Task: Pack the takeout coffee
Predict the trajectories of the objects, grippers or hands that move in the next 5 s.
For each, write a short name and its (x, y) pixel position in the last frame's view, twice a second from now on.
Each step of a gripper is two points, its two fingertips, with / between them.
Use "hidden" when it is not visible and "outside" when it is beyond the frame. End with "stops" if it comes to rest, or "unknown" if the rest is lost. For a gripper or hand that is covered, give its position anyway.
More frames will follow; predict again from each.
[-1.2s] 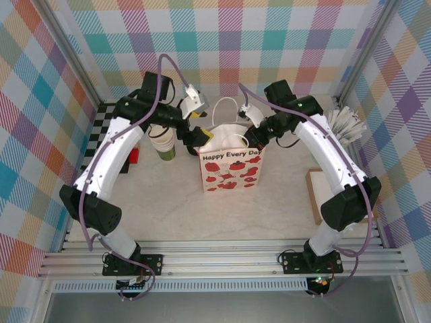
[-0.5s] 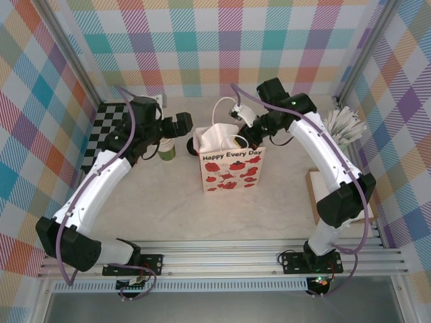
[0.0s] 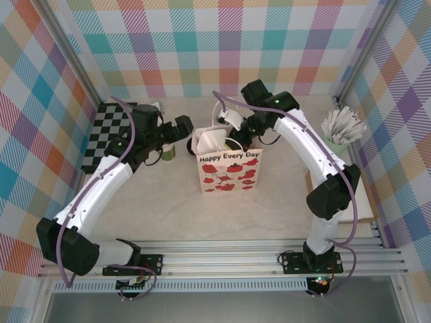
white paper napkin: (212, 143) (210, 143) (207, 142) (206, 144) (205, 146) (204, 147) (204, 148) (206, 148) (207, 149) stops
robot's left gripper: (166, 132)/(188, 124) (181, 135)/(194, 129) (188, 142)/(194, 139) (187, 143)/(189, 142) (189, 143)/(189, 143) (187, 141)/(187, 141) (187, 141)/(187, 141) (188, 141)/(188, 141) stops
robot's right gripper: (226, 146)/(226, 146) (219, 151)/(220, 150) (218, 142)/(219, 142) (219, 145)/(219, 145) (216, 146)/(216, 145) (214, 155)/(214, 155) (216, 156)/(218, 146) (226, 141)/(236, 125) (218, 141)/(227, 134) (217, 148)/(217, 147) (218, 156)/(221, 152)

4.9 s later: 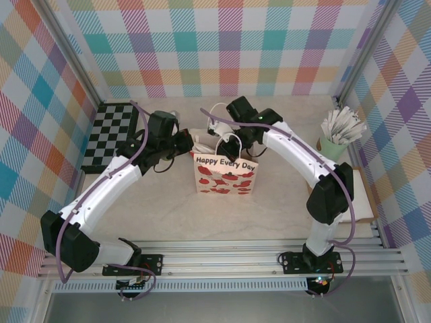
white paper napkin: (207, 152) (209, 152) (210, 151) (211, 149) (213, 145) (213, 145) (214, 149) stops
robot's left gripper: (191, 141)/(191, 141) (189, 141)/(189, 141) (191, 138)/(191, 138) (192, 136)/(192, 136) (189, 134)/(196, 133) (178, 138)/(200, 134) (189, 152)/(210, 148) (179, 144)/(202, 140) (110, 145)/(136, 133) (104, 174)/(126, 162) (125, 165)/(147, 158)
robot's right gripper: (219, 156)/(219, 155) (219, 148)/(227, 137) (237, 111)/(265, 102) (268, 110)/(298, 110) (285, 112)/(314, 118) (263, 127)/(289, 129) (241, 138)/(262, 145) (251, 129)/(274, 135) (278, 135)/(306, 133) (300, 154)/(324, 158) (287, 158)/(308, 158)

